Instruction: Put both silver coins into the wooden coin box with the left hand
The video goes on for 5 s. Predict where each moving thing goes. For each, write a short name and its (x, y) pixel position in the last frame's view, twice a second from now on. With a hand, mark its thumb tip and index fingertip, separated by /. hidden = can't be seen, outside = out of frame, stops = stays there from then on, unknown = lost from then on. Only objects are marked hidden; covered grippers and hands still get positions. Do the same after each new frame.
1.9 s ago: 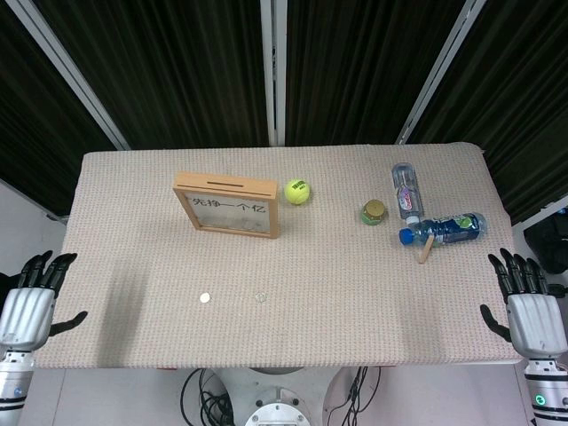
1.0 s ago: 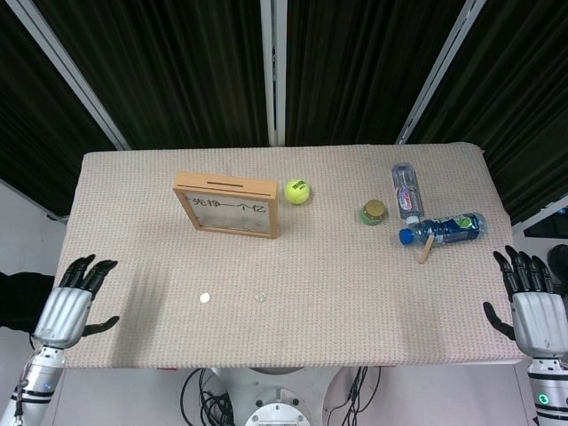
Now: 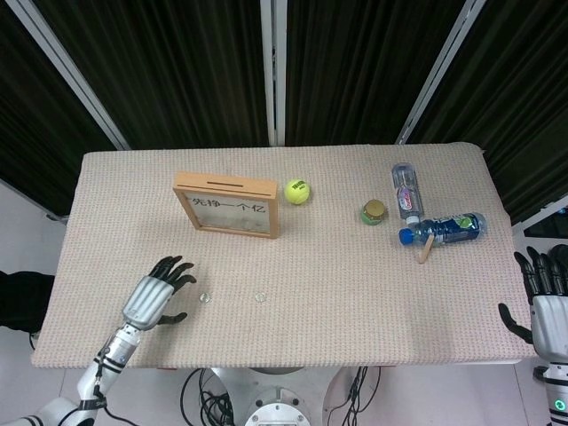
silver coin: (205, 297) (205, 297) (205, 297) (205, 297) (206, 298) (206, 297) (207, 296) (208, 296) (198, 287) (158, 241) (171, 196)
left robot hand: (186, 314)/(195, 281) (195, 314)/(204, 288) (199, 311)/(206, 292) (200, 308)/(205, 295) (201, 304)/(206, 295) (203, 301)/(205, 292) (206, 300)/(207, 293) (208, 298)/(208, 294) (198, 289)/(198, 285) (159, 244)/(158, 240) (172, 199)/(171, 194)
right robot hand: (501, 304)/(516, 253) (504, 306)/(519, 254) (506, 307)/(521, 255) (506, 306)/(521, 255) (508, 305)/(523, 255) (512, 305)/(527, 255) (513, 305)/(528, 256) (513, 305)/(528, 256) (515, 304)/(531, 254) stops
bystander's hand: outside outside outside outside outside outside (60, 218)/(59, 231) (50, 231)/(49, 242) outside (12, 254)/(8, 263) (22, 251)/(20, 261)

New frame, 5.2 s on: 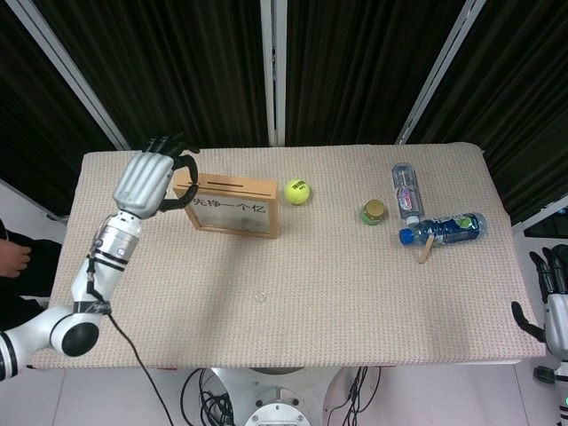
silver coin: (195, 184) (219, 181) (220, 182) (222, 183) (223, 183) (225, 184) hidden hidden hidden hidden hidden
left robot hand: (196, 186)/(195, 182) (220, 183)/(220, 178) (221, 184)/(220, 179) (222, 185)/(222, 180) (224, 184)/(223, 180) (224, 182)/(229, 166) (201, 220)/(208, 195) (183, 288)/(191, 273) (218, 310)/(230, 289) (242, 309)/(257, 285) (249, 311)/(261, 292)
bystander's hand: (29, 249)/(27, 259) outside (46, 217)/(45, 227) (27, 256)/(25, 264) outside (31, 247)/(29, 256) (57, 222)/(57, 232) outside (34, 222)/(34, 233) (53, 217)/(51, 229) (26, 245)/(24, 255)

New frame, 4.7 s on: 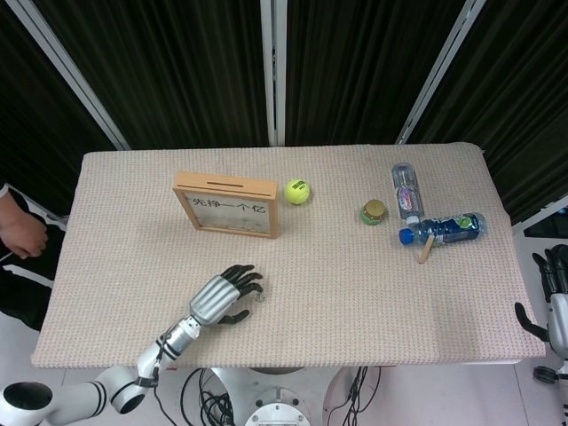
silver coin: (260, 297) (260, 297) (260, 297) (260, 297) (260, 297) (261, 297) (262, 297) (262, 296) (263, 296) (259, 293) (206, 264)
left robot hand: (248, 311)/(262, 290) (250, 311)/(261, 294) (253, 308)/(263, 295) (255, 307)/(263, 296) (255, 304)/(263, 296) (258, 301)/(264, 295) (261, 301)/(264, 295) (262, 300)/(264, 293) (263, 298)/(264, 294) (259, 295)/(260, 290) (206, 267)/(205, 262)
bystander's hand: (45, 230)/(44, 241) (12, 256)/(10, 264) (4, 244)/(4, 254) (43, 213)/(37, 224) (37, 247)/(37, 258) (26, 260)/(26, 272) (24, 234)/(22, 247) (19, 264)/(18, 275) outside (25, 235)/(20, 248) (16, 266)/(16, 276)

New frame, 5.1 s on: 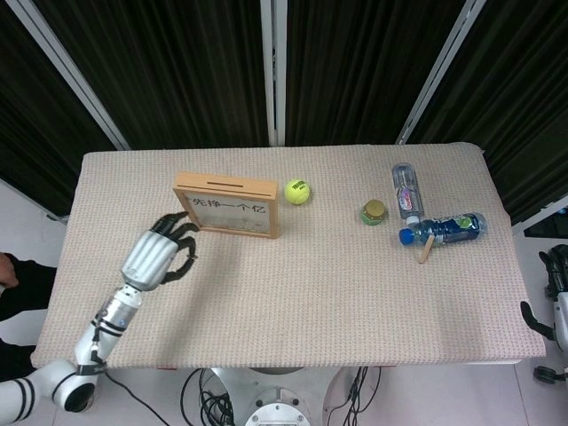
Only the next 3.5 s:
silver coin: (193, 257) (151, 195) (192, 175) (211, 179) (220, 182) (224, 183) hidden hidden
left robot hand: (193, 260)/(192, 255) (152, 197)/(150, 192) (193, 177)/(191, 172) (212, 181)/(212, 177) (221, 183)/(221, 179) (223, 182)/(226, 177) (206, 191)/(213, 163) (193, 198)/(202, 154)
bystander's hand: (14, 273)/(15, 283) outside (16, 243)/(15, 254) (15, 266)/(15, 279) outside outside outside (5, 281)/(5, 293)

